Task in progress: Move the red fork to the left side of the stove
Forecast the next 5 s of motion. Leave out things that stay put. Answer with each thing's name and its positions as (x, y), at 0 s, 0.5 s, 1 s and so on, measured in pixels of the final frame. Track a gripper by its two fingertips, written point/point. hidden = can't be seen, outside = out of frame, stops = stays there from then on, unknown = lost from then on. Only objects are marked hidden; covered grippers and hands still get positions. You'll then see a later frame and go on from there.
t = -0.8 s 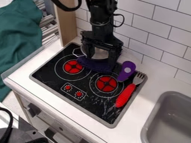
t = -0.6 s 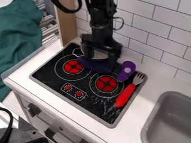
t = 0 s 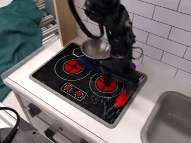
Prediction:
red-handled fork: (130, 90) (129, 89) (127, 85) (125, 81) (120, 73) (80, 60) (55, 55) (53, 61) (51, 66) stops
black robot gripper: (107, 85)/(128, 94) (118, 90)/(135, 98) (120, 83)/(134, 90) (122, 77)/(133, 82) (120, 66)/(129, 70) (79, 56)/(87, 59) (54, 52)/(61, 55) (52, 57)/(59, 61) (50, 63)/(57, 67) (44, 59)/(58, 66) (36, 49)/(52, 56)

